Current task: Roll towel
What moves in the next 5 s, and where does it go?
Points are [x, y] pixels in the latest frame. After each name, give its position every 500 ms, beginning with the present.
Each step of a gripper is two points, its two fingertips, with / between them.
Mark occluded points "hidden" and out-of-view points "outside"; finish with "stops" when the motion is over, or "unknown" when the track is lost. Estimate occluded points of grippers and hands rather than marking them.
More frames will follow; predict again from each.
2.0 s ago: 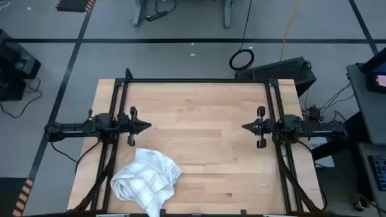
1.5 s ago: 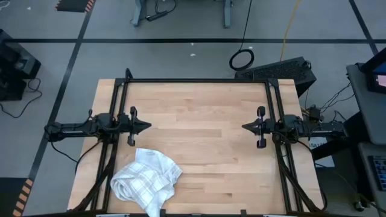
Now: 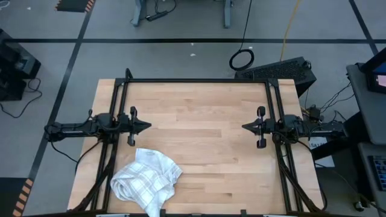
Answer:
robot's left gripper: [152, 125]/[152, 126] [152, 125]/[152, 126] [152, 125]/[152, 126] [152, 125]/[152, 126] [152, 125]/[152, 126] [152, 125]/[152, 126] [148, 119]/[148, 120] [153, 123]/[153, 124] [163, 164]/[163, 165] [168, 176]/[167, 185] [164, 184]/[163, 189]
robot's right gripper: [242, 126]/[242, 126] [242, 126]/[242, 126] [242, 127]/[242, 127] [251, 118]/[251, 118] [242, 111]/[242, 111] [224, 124]/[224, 124] [216, 143]/[216, 143] [205, 160]/[205, 160] [207, 166]/[207, 166] [203, 167]/[203, 167] [203, 167]/[203, 167]

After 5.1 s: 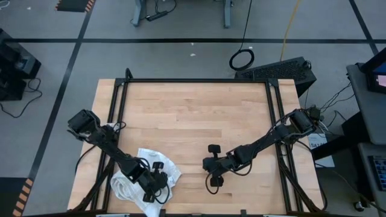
white checked towel: [146, 180] [153, 174] [169, 163] [179, 155] [181, 154] [181, 154] [181, 153] [183, 153] [185, 152] [193, 151] [195, 151]
robot's left gripper: [164, 186]/[164, 187] [172, 172]/[172, 172] [180, 144]/[180, 144] [184, 135]/[184, 136] [185, 136]/[185, 136] [186, 141]/[186, 141] [187, 140]/[187, 142] [186, 136]/[186, 144] [186, 139]/[186, 147] [189, 145]/[188, 153] [190, 140]/[189, 146]
robot's right gripper: [203, 167]/[203, 167] [202, 164]/[202, 164] [193, 159]/[193, 159] [194, 145]/[194, 145] [195, 143]/[198, 135] [193, 144]/[195, 140] [197, 133]/[197, 133] [205, 130]/[205, 130] [206, 126]/[206, 126] [208, 120]/[208, 120] [208, 122]/[209, 122]

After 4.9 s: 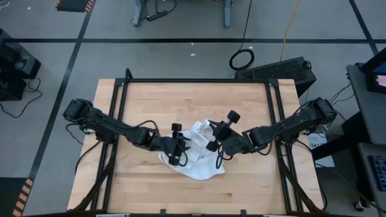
white checked towel: [195, 151] [194, 151] [195, 152] [192, 159] [192, 160] [192, 159] [192, 158] [207, 159] [218, 156] [226, 147] [227, 147]
robot's left gripper: [191, 140]/[190, 147] [187, 135]/[187, 135] [183, 151]/[183, 151] [183, 159]/[183, 159] [185, 145]/[185, 146] [185, 145]/[185, 145] [191, 142]/[191, 143] [193, 136]/[192, 143] [195, 131]/[194, 139] [208, 136]/[209, 145] [204, 117]/[206, 125]
robot's right gripper: [208, 121]/[208, 121] [210, 129]/[210, 129] [212, 136]/[212, 135] [214, 143]/[214, 141] [206, 162]/[208, 156] [201, 153]/[203, 145] [203, 141]/[204, 140] [214, 129]/[214, 129] [225, 115]/[225, 115] [222, 103]/[222, 103] [223, 110]/[223, 110]

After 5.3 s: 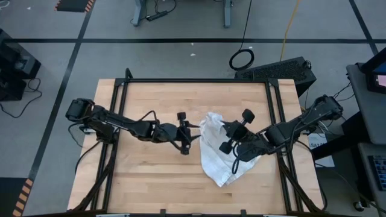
white checked towel: [226, 149] [225, 150] [225, 150] [224, 150] [224, 151] [224, 150] [224, 150] [223, 150] [222, 150] [221, 149] [220, 141]
robot's left gripper: [201, 128]/[201, 136] [207, 135]/[208, 144] [207, 128]/[208, 136] [209, 139]/[208, 145] [209, 142]/[209, 142] [208, 139]/[208, 139] [204, 126]/[204, 126] [203, 136]/[203, 137] [198, 143]/[198, 144] [199, 142]/[199, 142] [199, 121]/[199, 121]
robot's right gripper: [220, 122]/[220, 122] [214, 129]/[214, 129] [212, 135]/[212, 135] [211, 139]/[211, 139] [215, 142]/[217, 138] [230, 151]/[232, 145] [226, 148]/[226, 147] [228, 147]/[228, 146] [227, 142]/[229, 138] [223, 143]/[225, 139] [224, 127]/[224, 127]

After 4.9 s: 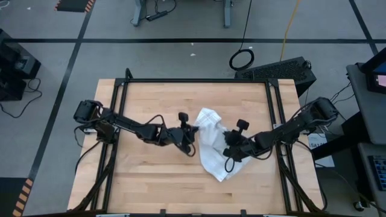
white checked towel: [220, 145] [218, 134] [217, 135] [216, 136] [216, 136] [216, 137] [217, 139] [217, 141] [215, 141] [212, 141] [212, 140]
robot's left gripper: [200, 126]/[200, 126] [187, 113]/[187, 113] [183, 127]/[183, 128] [190, 140]/[190, 151] [196, 135]/[196, 143] [198, 135]/[198, 136] [193, 146]/[193, 147] [189, 143]/[189, 143] [186, 134]/[186, 138] [192, 143]/[191, 150] [196, 150]/[194, 153]
robot's right gripper: [224, 131]/[224, 131] [223, 126]/[223, 126] [219, 134]/[219, 133] [216, 123]/[216, 122] [215, 122]/[216, 121] [214, 124]/[214, 124] [213, 127]/[214, 126] stops

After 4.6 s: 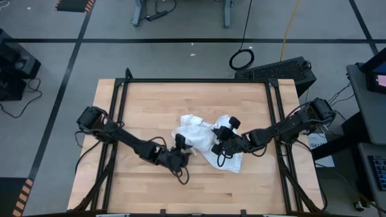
robot's left gripper: [193, 147]/[191, 153] [197, 149]/[195, 151] [196, 147]/[194, 151] [196, 152]/[196, 152] [195, 153]/[195, 153] [193, 159]/[193, 159] [189, 167]/[189, 167] stops
robot's right gripper: [212, 129]/[213, 129] [212, 129]/[213, 129] [212, 130]/[212, 130] [209, 131]/[209, 131] [207, 138]/[208, 135] [208, 139]/[209, 137] [208, 152]/[210, 147] [206, 150]/[209, 144] [207, 149]/[209, 145] [203, 147]/[205, 143] [201, 145]/[201, 145]

